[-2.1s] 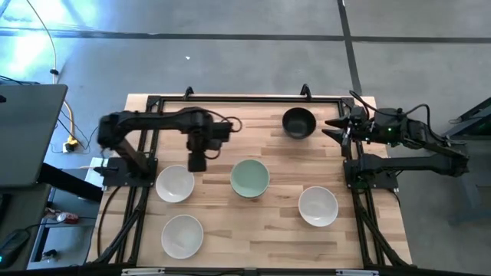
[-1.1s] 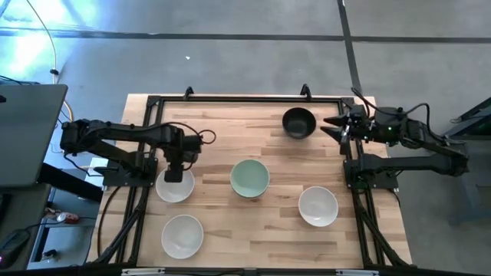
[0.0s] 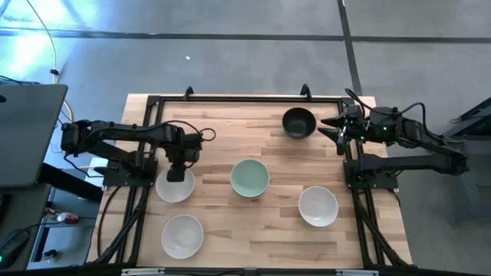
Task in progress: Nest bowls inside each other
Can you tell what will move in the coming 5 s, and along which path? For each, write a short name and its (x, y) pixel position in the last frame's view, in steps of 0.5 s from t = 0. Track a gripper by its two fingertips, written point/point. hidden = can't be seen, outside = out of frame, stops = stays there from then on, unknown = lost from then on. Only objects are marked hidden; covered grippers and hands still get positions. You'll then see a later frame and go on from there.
white bowl: (175, 184) (184, 179) (193, 175) (215, 174) (241, 173) (251, 174) (251, 177) stops
robot's left gripper: (184, 164)/(183, 170) (184, 166)/(184, 166) (191, 160)/(191, 160) (214, 150)/(214, 150) (240, 156)/(240, 156) (247, 156)/(247, 156) (250, 159)/(250, 159) (251, 161)/(251, 163) (250, 156)/(251, 165) (255, 123)/(257, 132) (232, 85)/(236, 95)
robot's right gripper: (317, 129)/(320, 122) (317, 129)/(320, 122) (316, 127)/(319, 120) (314, 129)/(316, 122) (314, 132)/(316, 125) (314, 132)/(316, 125) (314, 133)/(316, 125) (314, 133)/(316, 125) (314, 133)/(316, 125) (331, 123)/(338, 121) (321, 120)/(329, 119)

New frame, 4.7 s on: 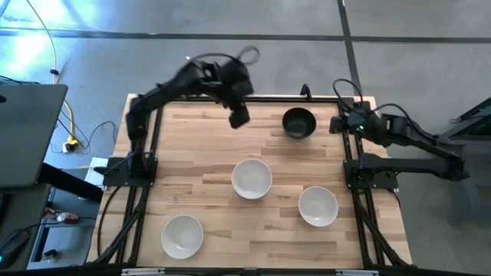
black bowl: (299, 123) (299, 123) (299, 123) (299, 123) (299, 123) (298, 123) (296, 126) (292, 126) (287, 121) (279, 133) (266, 153)
robot's left gripper: (245, 104)/(248, 113) (227, 81)/(231, 91) (224, 82)/(229, 93) (224, 83)/(228, 93) (224, 83)/(228, 93) (224, 83)/(228, 93) (223, 84)/(227, 94) (207, 85)/(211, 95) (190, 100)/(195, 109) (187, 115)/(191, 123) (183, 115)/(187, 124)
robot's right gripper: (332, 118)/(340, 117) (320, 118)/(328, 119) (312, 121)/(319, 122) (310, 123)/(317, 124) (310, 125)/(317, 125) (311, 124)/(313, 124) (311, 124)/(311, 124) (304, 127)/(304, 127) (300, 112)/(300, 112) (291, 125)/(291, 125) (279, 146)/(279, 146)

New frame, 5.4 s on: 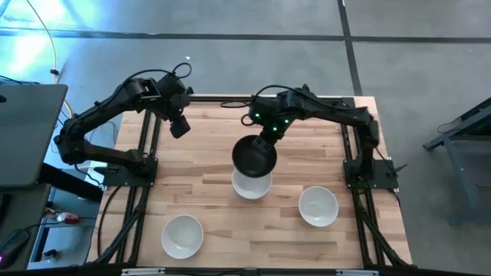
black bowl: (255, 156) (252, 170) (251, 172) (251, 172) (252, 173) (252, 174) (253, 175) (256, 178) (254, 179) stops
robot's right gripper: (265, 143)/(265, 143) (261, 156)/(261, 156) (261, 156)/(261, 156) (261, 155)/(261, 155) (262, 160)/(262, 160) (260, 159)/(260, 159) (263, 159)/(263, 159) (263, 162)/(263, 162) (262, 169)/(262, 169) (258, 165)/(260, 161) (262, 164)/(265, 158)

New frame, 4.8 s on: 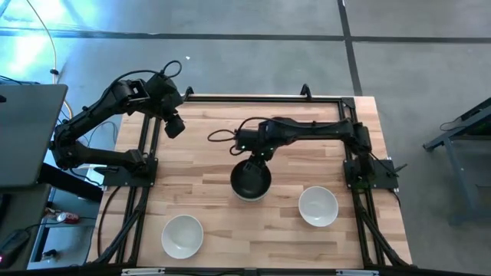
white bowl: (318, 206) (318, 206) (318, 206) (318, 206) (318, 206) (318, 206) (318, 206) (316, 205) (316, 194) (303, 177) (282, 166)
robot's right gripper: (255, 164)/(259, 158) (279, 170)/(282, 163) (297, 192)/(301, 185) (327, 195)/(334, 191) (329, 198)/(335, 196) (332, 200)/(339, 197) (329, 201)/(334, 200) (331, 201)/(332, 201) (332, 191)/(332, 191) (332, 169)/(332, 169) (304, 160)/(304, 160)

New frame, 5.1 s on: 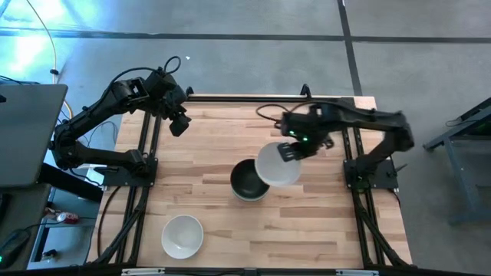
white bowl: (278, 164) (259, 169) (253, 174) (249, 179) (251, 178) (250, 181) (249, 181) (248, 182) stops
robot's left gripper: (186, 111)/(191, 120) (186, 112)/(191, 120) (185, 112)/(190, 121) (185, 113)/(190, 121) (185, 113)/(190, 121) (185, 113)/(190, 121) (185, 113)/(190, 121) (185, 113)/(190, 121) (185, 113)/(190, 121) (174, 136)/(175, 145) (182, 155)/(180, 165)
robot's right gripper: (297, 159)/(297, 159) (275, 161)/(275, 161) (271, 166)/(271, 166) (267, 170)/(267, 170) (268, 169)/(268, 169) (267, 171)/(267, 171) (265, 171)/(265, 171) (263, 177)/(264, 177) (259, 172)/(263, 170) (256, 157)/(261, 152) (277, 138)/(282, 131)

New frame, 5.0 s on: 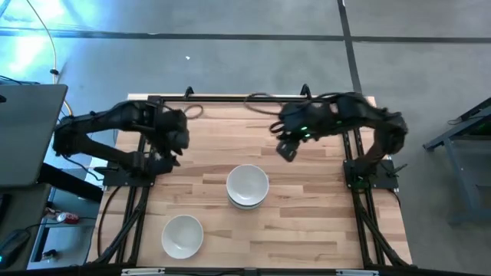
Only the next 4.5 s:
robot's left gripper: (182, 155)/(180, 165) (193, 177)/(190, 187) (195, 196)/(192, 207) (190, 203)/(188, 213) (182, 209)/(181, 219) (183, 213)/(182, 223) (183, 212)/(183, 222) (184, 212)/(184, 222) (185, 219)/(185, 222) (185, 222)/(185, 222)
robot's right gripper: (277, 138)/(282, 131) (305, 125)/(307, 117) (336, 112)/(338, 104) (342, 110)/(343, 101) stops

